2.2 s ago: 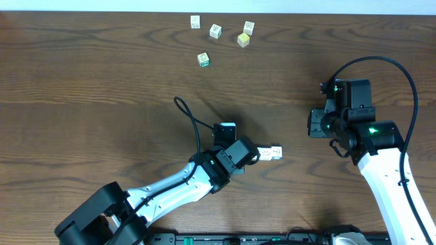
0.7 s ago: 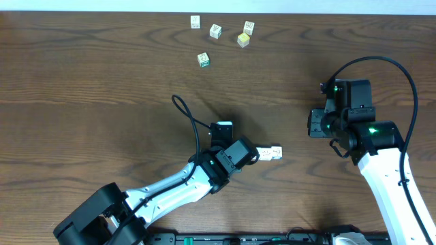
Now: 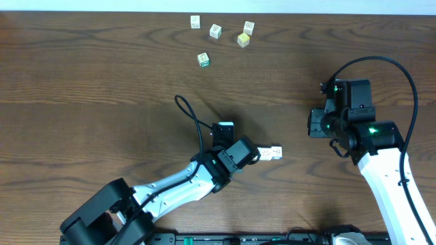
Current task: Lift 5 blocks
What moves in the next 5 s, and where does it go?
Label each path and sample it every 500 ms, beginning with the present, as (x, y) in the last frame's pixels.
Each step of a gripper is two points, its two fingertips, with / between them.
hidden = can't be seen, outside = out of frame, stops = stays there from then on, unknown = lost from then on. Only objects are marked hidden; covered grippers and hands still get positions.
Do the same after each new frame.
robot's right gripper: (311, 118)/(322, 119) (311, 118)/(322, 119) (315, 119)/(318, 119) (312, 121)/(312, 121) (303, 133)/(303, 133) (290, 150)/(290, 150) (281, 135)/(281, 135) (265, 127)/(265, 127) (255, 135)/(255, 135) (257, 140)/(257, 140) (258, 142)/(258, 142)

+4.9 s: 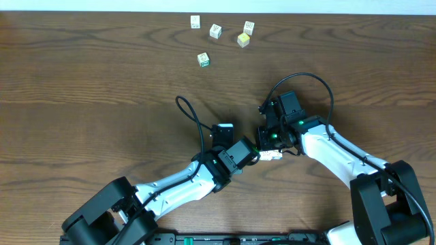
robot's right gripper: (257, 141)/(257, 141) (258, 143)/(258, 143) (258, 144)/(258, 144) (259, 145)/(259, 145) (257, 140)/(257, 140) (270, 135)/(270, 135) (284, 130)/(284, 130) (281, 130)/(281, 130) (281, 133)/(281, 133) (281, 137)/(281, 137) (278, 145)/(278, 145)

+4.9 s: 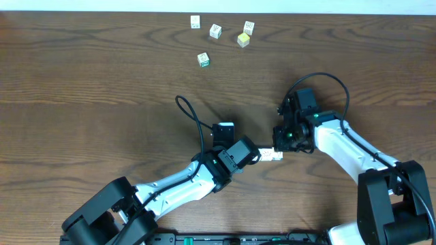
robot's left gripper: (231, 153)/(232, 153) (231, 153)/(232, 153) (231, 153)/(232, 153) (231, 153)/(232, 153) (231, 153)/(232, 153) (231, 153)/(232, 153) (231, 153)/(232, 153) (229, 153)/(230, 153) (177, 130)/(178, 129) (163, 123)/(164, 123) (182, 150)/(183, 150)
robot's right gripper: (278, 144)/(278, 144) (278, 140)/(278, 140) (302, 147)/(302, 147) (290, 149)/(290, 149) (284, 149)/(284, 149) (284, 149)/(284, 149) (288, 149)/(288, 149) (290, 151)/(290, 151) (291, 147)/(291, 147) (340, 131)/(340, 131) (311, 153)/(311, 153)

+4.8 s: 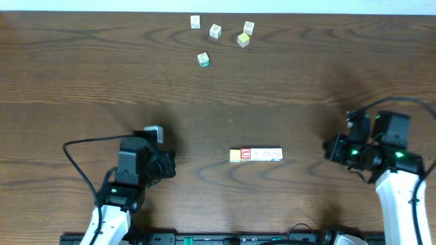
white block with blue side: (277, 154) (277, 154) (277, 154) (277, 154) (277, 154) (277, 154) (277, 154) (277, 154) (274, 155) (270, 157) (268, 157)
robot's left gripper: (173, 150)/(174, 150) (193, 153)/(194, 153) (206, 158)/(206, 157) (207, 154)/(208, 154) (211, 153)/(212, 153) (215, 156)/(216, 156) (221, 155)/(222, 155) (225, 157)/(225, 157) (222, 159)/(223, 159) (221, 158)/(222, 158) (211, 151)/(212, 151)
robot's right gripper: (325, 145)/(325, 145) (298, 155)/(298, 155) (290, 156)/(290, 156) (290, 155)/(290, 155) (289, 154)/(289, 154) (283, 155)/(283, 155) (283, 155)/(283, 155) (283, 155)/(283, 155) (279, 155)/(279, 155) (276, 157)/(276, 157) (275, 156)/(275, 156)

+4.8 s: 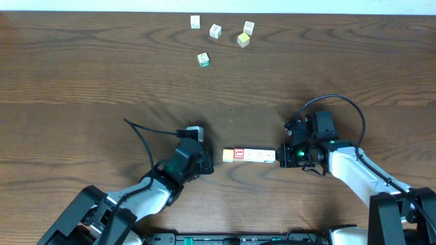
yellow-topped block: (228, 156) (224, 156) (221, 156) (219, 156) stops
red letter U block: (238, 154) (235, 155) (231, 155) (230, 155) stops
white picture block: (249, 155) (246, 156) (242, 156) (240, 156) stops
white picture block: (260, 156) (256, 156) (252, 157) (251, 157) stops
white block with blue side: (270, 157) (266, 157) (262, 157) (261, 157) stops
robot's left gripper: (213, 153)/(214, 153) (211, 151)/(212, 151) (211, 152)/(212, 152) (212, 152)/(212, 152) (212, 152)/(212, 152) (212, 152)/(212, 152) (211, 152)/(212, 152) (207, 151)/(208, 151) (205, 151)/(205, 151) (199, 154)/(200, 154) (200, 156)/(201, 156)
robot's right gripper: (276, 156)/(276, 156) (270, 157)/(270, 157) (269, 155)/(269, 155) (268, 155)/(268, 155) (268, 155)/(268, 155) (265, 157)/(265, 157) stops

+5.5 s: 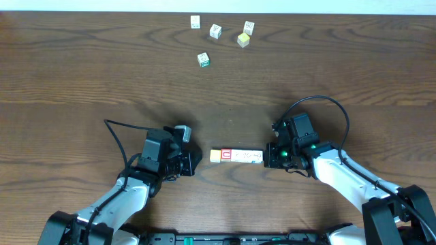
robot's left gripper: (201, 156)/(202, 156) (202, 155)/(202, 155) (205, 154)/(206, 154) (205, 157)/(205, 157) (205, 154)/(206, 154) (201, 154)/(201, 154) (203, 156)/(204, 156) (206, 155)/(207, 155) (207, 154)/(207, 154) (210, 155)/(211, 155) (210, 155)/(211, 155)

